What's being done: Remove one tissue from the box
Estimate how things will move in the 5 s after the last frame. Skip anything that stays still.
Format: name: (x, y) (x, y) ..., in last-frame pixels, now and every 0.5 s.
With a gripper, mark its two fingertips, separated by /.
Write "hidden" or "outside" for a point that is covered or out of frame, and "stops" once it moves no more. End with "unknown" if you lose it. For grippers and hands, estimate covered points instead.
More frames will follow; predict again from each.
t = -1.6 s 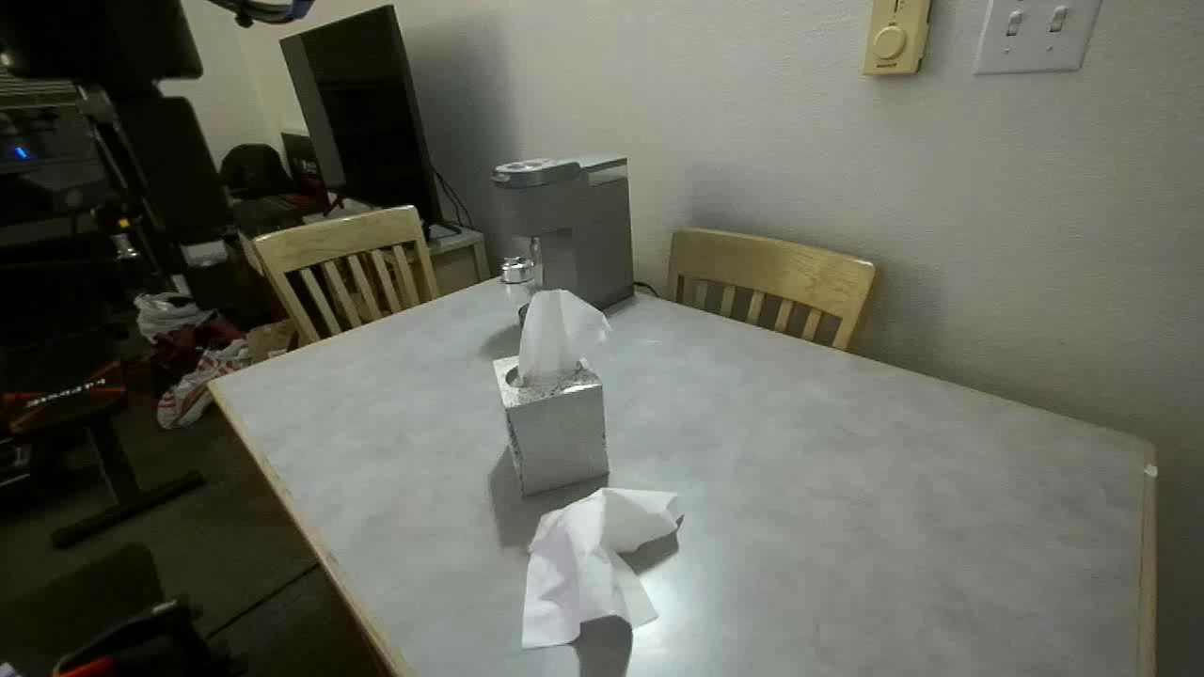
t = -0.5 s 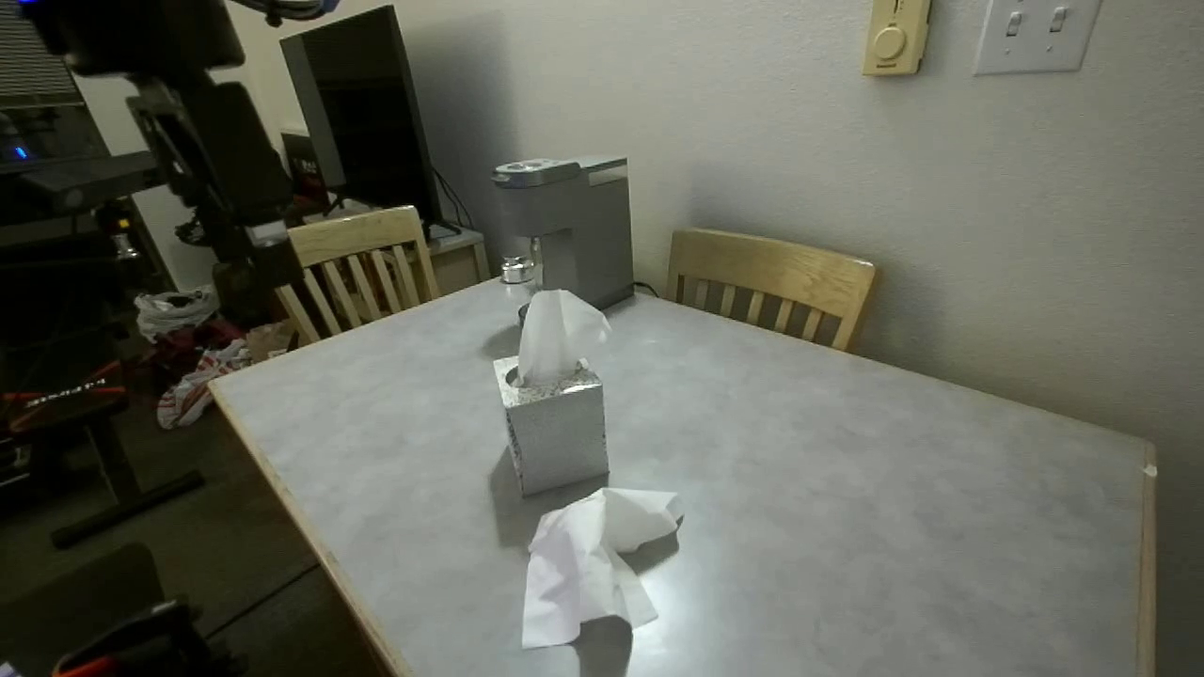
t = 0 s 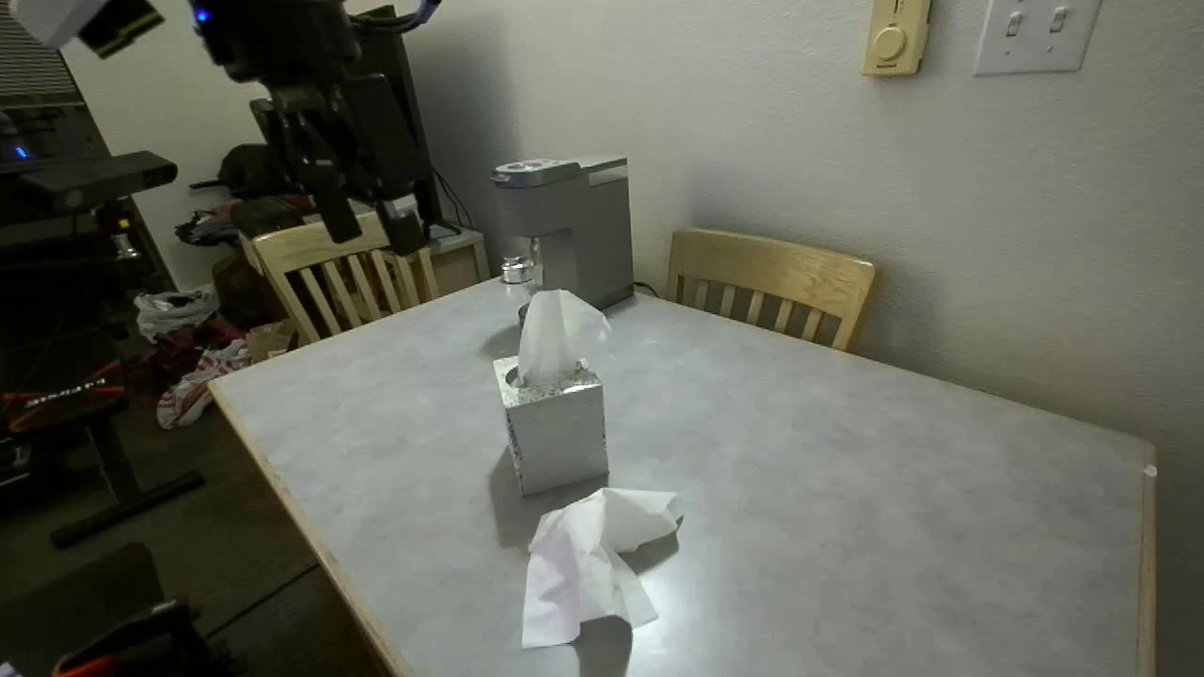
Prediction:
white tissue: (559, 342) (559, 342) (559, 342) (559, 342) (559, 342) (559, 342) (559, 342) (559, 342) (559, 342) (552, 332) (569, 288)
gripper: (414, 245)/(353, 237) (485, 235)/(417, 231) (490, 235)/(421, 231) (501, 264)/(434, 256) (529, 277)/(462, 272) (536, 288)/(470, 281) (551, 319)/(486, 310) (556, 333)/(501, 327) (548, 334)/(527, 333) (537, 309)/(537, 309) (556, 237)/(555, 237)

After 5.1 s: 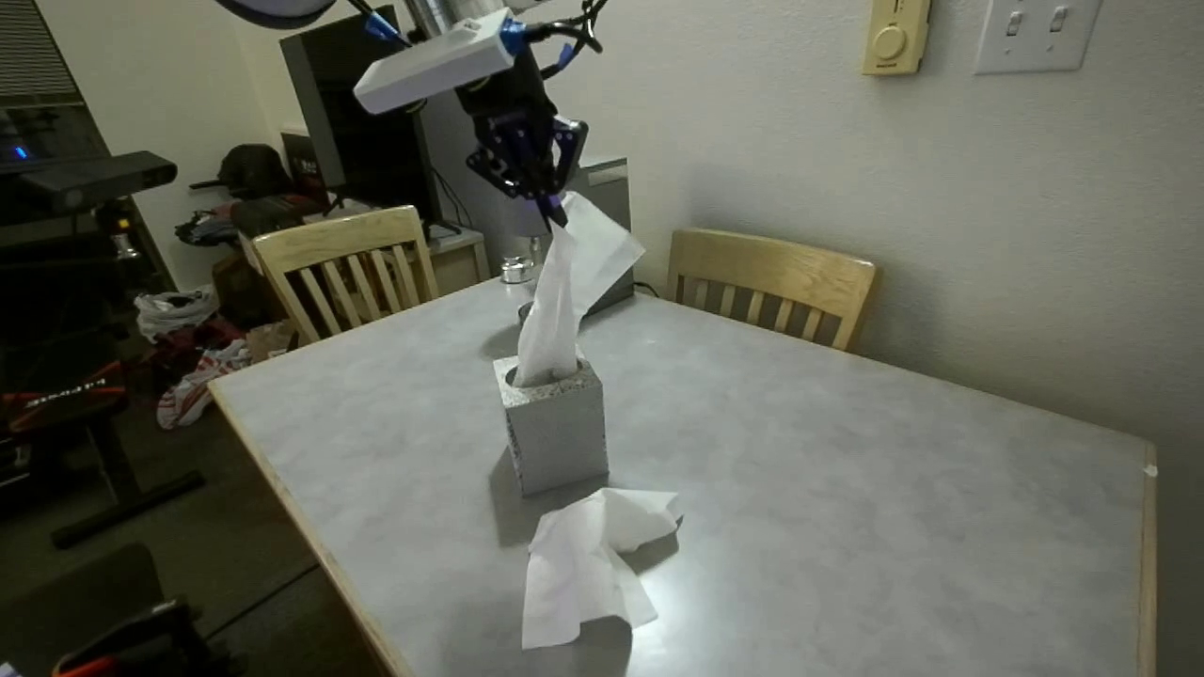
white tissue: (572, 282) (634, 259) (689, 254) (691, 330) (649, 457) (625, 555) (614, 588) (606, 606) stops
crumpled white tissue: (593, 562) (593, 562) (593, 562) (593, 562) (593, 562) (569, 573) (557, 580) (552, 586) (560, 598) stops
gripper: (560, 226)/(560, 226) (609, 170)/(608, 171) (668, 170)/(667, 170) (661, 228)/(661, 229) (618, 374)/(618, 374) (597, 473)/(596, 473) (585, 513)/(584, 513) (563, 548)/(563, 548) (576, 588)/(575, 588) (604, 592)/(580, 567) (629, 535)/(573, 484)

